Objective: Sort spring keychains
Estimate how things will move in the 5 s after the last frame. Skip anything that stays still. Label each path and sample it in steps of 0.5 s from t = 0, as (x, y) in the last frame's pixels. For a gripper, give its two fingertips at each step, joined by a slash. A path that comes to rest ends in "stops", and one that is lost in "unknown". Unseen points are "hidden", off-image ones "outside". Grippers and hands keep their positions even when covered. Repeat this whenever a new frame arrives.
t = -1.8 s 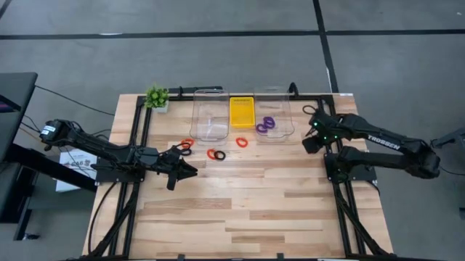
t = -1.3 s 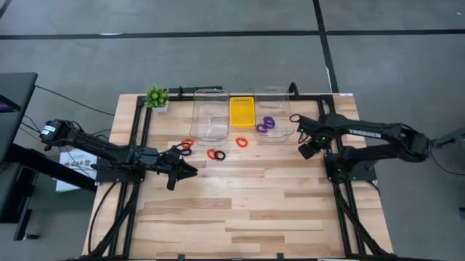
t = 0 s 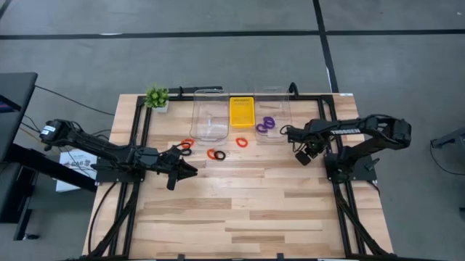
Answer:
black spring keychain: hidden hidden hidden hidden hidden hidden hidden hidden (250, 172) (242, 161) (237, 155)
robot's left gripper: (198, 171)/(197, 174) (198, 171)/(197, 174) (198, 172)/(197, 174) (198, 172)/(197, 175) (198, 172)/(197, 175) (198, 171)/(197, 174) (198, 171)/(197, 174) (198, 171)/(197, 174) (198, 171)/(197, 174) (198, 171)/(197, 174) (199, 159)/(198, 163)
robot's right gripper: (315, 154)/(318, 152) (311, 151)/(314, 149) (314, 154)/(316, 152) (311, 157)/(314, 155) (304, 167)/(306, 165) (291, 175)/(292, 173) (287, 180)/(287, 180) (269, 185)/(269, 184) (250, 178)/(250, 178) (238, 164)/(238, 164) (238, 162)/(238, 162)

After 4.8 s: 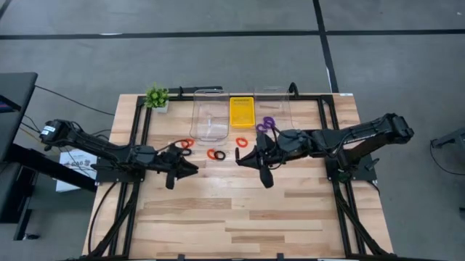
black spring keychain: (238, 154) (236, 156) (235, 158) (235, 160) (235, 162) (235, 161) (234, 156) (228, 157) (222, 161) (226, 157) (225, 154)
robot's left gripper: (199, 168)/(198, 171) (195, 146)/(194, 149) (209, 148)/(207, 153) (223, 147)/(220, 150) (227, 152)/(225, 155) (229, 148)/(226, 151) (230, 147)/(225, 153) (230, 147)/(225, 153) (229, 149)/(224, 155) (229, 151)/(223, 158) (228, 153)/(223, 160)
robot's right gripper: (238, 163)/(238, 163) (237, 161)/(237, 161) (236, 164)/(236, 163) (237, 171)/(236, 171) (237, 173)/(237, 172) (237, 173)/(237, 172) (235, 165)/(235, 165) (235, 164)/(235, 164) (223, 168)/(223, 168) (229, 163)/(229, 163) (227, 160)/(227, 160)

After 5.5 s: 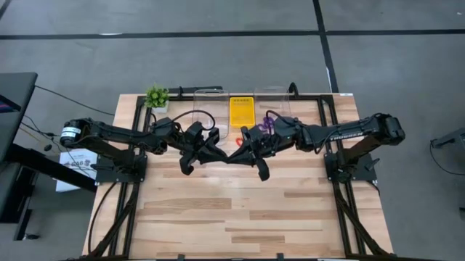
black spring keychain: (225, 156) (226, 157) (225, 155) (216, 133) (199, 115) (203, 122) hidden (211, 126) stops
robot's left gripper: (225, 157)/(225, 158) (226, 156)/(225, 157) (226, 154)/(225, 156) (218, 128)/(218, 129) (200, 115)/(201, 115) (207, 122)/(208, 122) (205, 120)/(206, 121) (204, 120)/(207, 122) (191, 105)/(194, 107) (184, 130)/(186, 132) (179, 157)/(181, 160)
robot's right gripper: (227, 163)/(227, 162) (229, 168)/(226, 160) (232, 163)/(232, 155) (245, 167)/(247, 161) (246, 167)/(248, 162) (243, 172)/(246, 167) (242, 181)/(245, 176) (243, 183)/(245, 178) (242, 179)/(245, 174) (241, 171)/(244, 166) (241, 169)/(244, 164)

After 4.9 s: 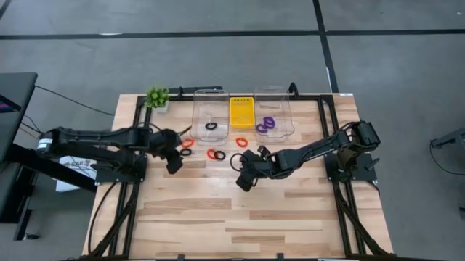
black spring keychain: (185, 152) (185, 152) (185, 152) (188, 153) (190, 155) (190, 164) (190, 172) (197, 174) (203, 174) (206, 173) (208, 173)
robot's left gripper: (180, 155)/(182, 159) (183, 155)/(186, 158) (181, 151)/(184, 154) (182, 152)/(184, 155) (183, 160)/(184, 161) (184, 167)/(185, 168) (186, 169)/(187, 170) (195, 172)/(195, 173) (199, 171)/(199, 172) (202, 170)/(202, 171) (204, 170)/(204, 171)

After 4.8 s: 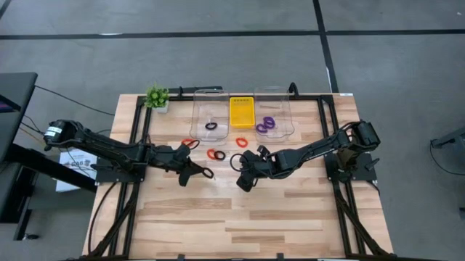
black spring keychain: (208, 173) (209, 173) (209, 173) (204, 159) (205, 142) (210, 126) (211, 126) (211, 130) stops
robot's left gripper: (204, 170)/(204, 171) (205, 170)/(205, 171) (205, 169)/(205, 170) (200, 155)/(199, 156) (201, 139)/(201, 140) (205, 120)/(205, 121) (208, 121)/(209, 122) (204, 117)/(206, 118) (204, 116)/(206, 119) (205, 125)/(208, 129) (196, 146)/(197, 150)
robot's right gripper: (241, 169)/(244, 164) (228, 178)/(230, 173) (228, 178)/(229, 173) (228, 178)/(229, 173) (228, 178)/(229, 173) (228, 180)/(230, 175) (228, 181)/(230, 176) (228, 183)/(230, 177) (229, 182)/(230, 177) (229, 179)/(231, 174) (227, 167)/(229, 162)

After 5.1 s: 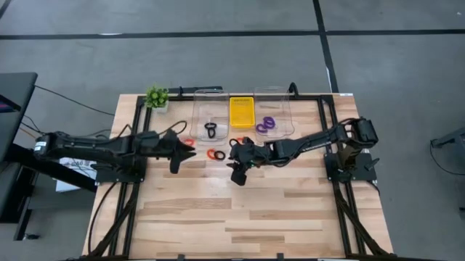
black spring keychain: (219, 155) (219, 155) (219, 155) (219, 155) (219, 155) hidden hidden hidden hidden hidden (214, 181)
robot's left gripper: (195, 150)/(196, 154) (193, 160)/(194, 164) (192, 167)/(193, 171) (193, 168)/(193, 171) (193, 167)/(194, 171) (193, 167)/(194, 171) stops
robot's right gripper: (227, 164)/(228, 159) (221, 164)/(223, 159) (219, 164)/(220, 159) (220, 159)/(222, 154) (220, 159)/(222, 154) (219, 165)/(220, 160) (216, 169)/(217, 164) (219, 172)/(220, 171) (220, 179)/(220, 178) (218, 185)/(219, 184) (209, 186)/(209, 185)

